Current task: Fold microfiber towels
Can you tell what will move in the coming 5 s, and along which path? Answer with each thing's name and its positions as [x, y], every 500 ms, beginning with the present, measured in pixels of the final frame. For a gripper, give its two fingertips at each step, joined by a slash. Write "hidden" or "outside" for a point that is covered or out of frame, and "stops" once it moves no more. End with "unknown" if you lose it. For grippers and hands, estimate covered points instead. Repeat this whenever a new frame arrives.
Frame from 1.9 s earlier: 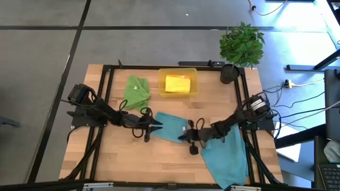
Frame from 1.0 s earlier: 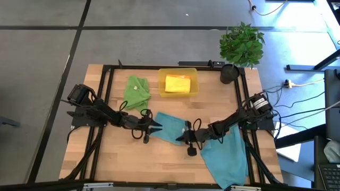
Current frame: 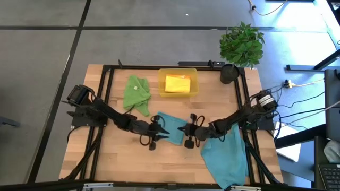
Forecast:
robot's left gripper: [169, 134]/[169, 137] [163, 147]/[162, 150] [151, 135]/[152, 137] [153, 124]/[154, 126] [156, 116]/[157, 119] [158, 135]/[158, 138] [161, 144]/[159, 148] [163, 138]/[160, 143] [166, 137]/[163, 141] [164, 139]/[162, 141] [162, 142]/[162, 142]
robot's right gripper: [178, 129]/[178, 129] [184, 121]/[184, 120] [186, 118]/[186, 117] [188, 127]/[188, 126] [188, 147]/[188, 147] [187, 144]/[187, 143] [187, 142]/[187, 142] stops

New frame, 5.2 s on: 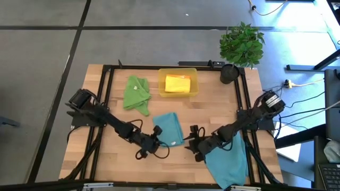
small blue microfiber towel: [168, 129] [168, 129] [169, 130] [168, 131] [167, 134] [167, 138] [168, 135] [169, 131] [172, 126] [173, 121] [174, 121]
robot's left gripper: [162, 144]/[162, 144] [164, 142]/[164, 142] [166, 142]/[166, 142] [161, 142]/[161, 142] [159, 145]/[159, 145] [153, 153]/[153, 153] [157, 140]/[157, 140] [158, 132]/[158, 132] [162, 126]/[162, 126] [163, 119]/[163, 119] [164, 117]/[164, 119]
robot's right gripper: [185, 147]/[184, 140] [181, 148]/[180, 139] [179, 147]/[177, 138] [179, 145]/[178, 139] [177, 147]/[177, 145] [175, 156]/[175, 156] [176, 146]/[176, 145] [175, 139]/[175, 139] [181, 130]/[181, 130] [183, 123]/[183, 123] [184, 120]/[184, 120]

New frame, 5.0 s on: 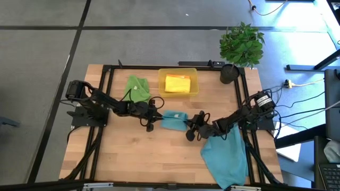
small blue microfiber towel: [174, 121] [175, 116] [177, 112] [178, 111] [179, 112] [179, 121] [174, 141] [172, 140] [172, 140] stops
robot's left gripper: [164, 118]/[164, 119] [165, 118]/[165, 121] [165, 121]/[165, 124] [174, 113]/[174, 116] [173, 106]/[173, 108] [173, 113]/[174, 116] [170, 133]/[170, 136] [168, 140]/[167, 144] [167, 142]/[166, 145] [169, 133]/[168, 137] [169, 130]/[169, 133]
robot's right gripper: [184, 121]/[184, 121] [186, 114]/[186, 113] [186, 111]/[186, 111] [185, 113]/[186, 112] [185, 114]/[186, 112] [190, 114]/[193, 110] [189, 128]/[191, 123] [182, 135]/[183, 132] [176, 131]/[177, 129] [176, 138]/[177, 136] [177, 139]/[178, 137]

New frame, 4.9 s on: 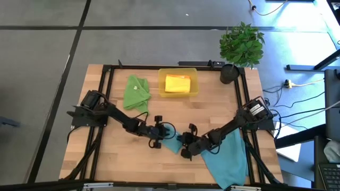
small blue microfiber towel: [172, 138] [170, 135] [168, 132] [167, 131] [167, 130] [168, 130] [169, 130] [171, 131] stops
robot's left gripper: [169, 130]/[169, 134] [168, 129]/[168, 132] [158, 138]/[156, 141] [157, 131]/[155, 137] [160, 128]/[158, 133] [161, 127]/[158, 131] [160, 130]/[160, 131] [163, 133]/[163, 133] [166, 133]/[166, 133] [166, 133]/[166, 133] [163, 134]/[162, 137]
robot's right gripper: [177, 139]/[178, 137] [178, 138]/[179, 136] [177, 133]/[177, 131] [176, 131]/[176, 129] [176, 131]/[176, 130] [176, 132]/[176, 130] [176, 131]/[176, 129] [178, 141]/[178, 134] [174, 148]/[175, 137] [177, 142]/[178, 134] [178, 139]/[178, 138]

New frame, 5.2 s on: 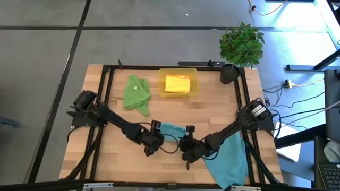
small blue microfiber towel: [173, 133] [172, 132] [173, 130] [173, 117] [175, 89] [177, 72] [178, 69] [177, 73] [176, 79] [176, 83] [176, 84]
robot's left gripper: [162, 135]/[160, 139] [159, 133]/[158, 138] [161, 132]/[160, 133] [163, 118]/[163, 118] [162, 88]/[162, 88] [165, 70]/[165, 70] [167, 67]/[167, 67] [167, 73]/[167, 73] [167, 83]/[167, 83] [165, 83]/[164, 87] [162, 82]/[161, 87]
robot's right gripper: [178, 139]/[178, 138] [178, 139]/[178, 139] [179, 138]/[179, 137] [181, 120]/[181, 120] [184, 89]/[184, 89] [187, 70]/[187, 69] [187, 68]/[187, 67] [187, 71]/[187, 71] [186, 84]/[186, 82] [187, 90]/[188, 83] [190, 86]/[192, 79]

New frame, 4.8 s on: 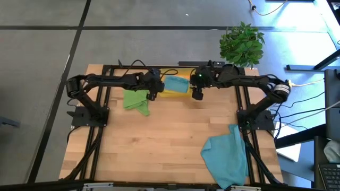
robot's left gripper: [162, 82]/[161, 87] [164, 88]/[164, 93] [151, 84]/[151, 89] [148, 86]/[149, 91] [149, 88]/[150, 93] [150, 94]/[150, 99] [150, 92]/[150, 96] [151, 108]/[151, 113] [149, 105]/[150, 110] [147, 111]/[149, 115] [149, 112]/[151, 116]
robot's right gripper: [190, 88]/[192, 82] [183, 88]/[184, 82] [187, 92]/[187, 90] [197, 91]/[197, 91] [197, 89]/[197, 89] [200, 86]/[200, 85] [198, 93]/[198, 92] [196, 102]/[196, 102] [195, 100]/[195, 99] [193, 100]/[193, 99] [193, 100]/[193, 100]

